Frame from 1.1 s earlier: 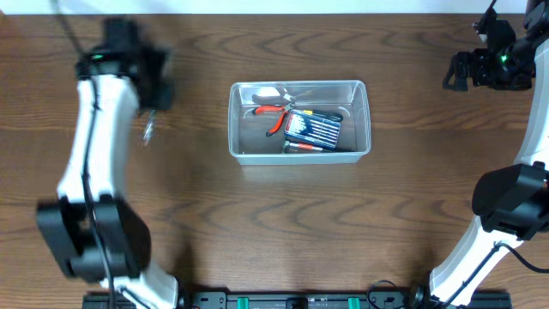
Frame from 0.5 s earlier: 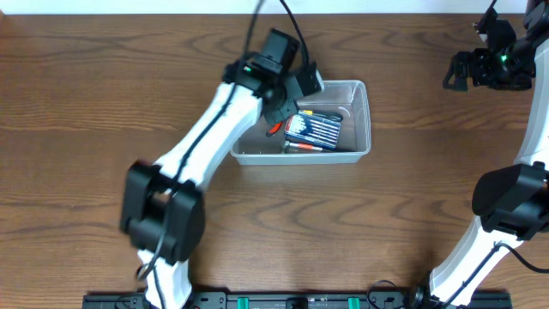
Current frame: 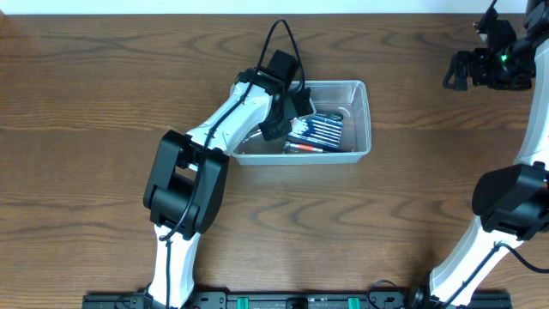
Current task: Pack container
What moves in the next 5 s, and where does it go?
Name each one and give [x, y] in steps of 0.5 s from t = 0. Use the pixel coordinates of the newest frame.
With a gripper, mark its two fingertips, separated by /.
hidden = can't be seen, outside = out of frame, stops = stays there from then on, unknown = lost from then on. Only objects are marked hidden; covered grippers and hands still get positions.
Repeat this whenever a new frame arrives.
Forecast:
robot's left gripper: [277, 122]/[279, 127] [256, 68]/[275, 106] [133, 84]/[180, 93] [134, 111]/[186, 122] [139, 151]/[191, 162] [139, 156]/[190, 166] stops
robot's right gripper: [446, 84]/[489, 85] [423, 56]/[465, 50] [410, 39]/[456, 35] [442, 56]/[501, 51] [434, 114]/[491, 107] [418, 161]/[470, 156] [416, 168]/[468, 162] [432, 172]/[487, 170] [409, 166]/[462, 159] [401, 183]/[450, 173] [405, 180]/[454, 174]

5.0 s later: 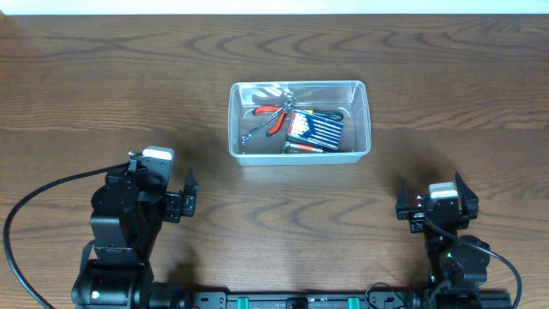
robot's left gripper: [139, 157]/[190, 167] [139, 157]/[190, 167] [139, 157]/[190, 167] [97, 165]/[161, 167] [121, 163]/[175, 161] [142, 174]/[189, 173] stops

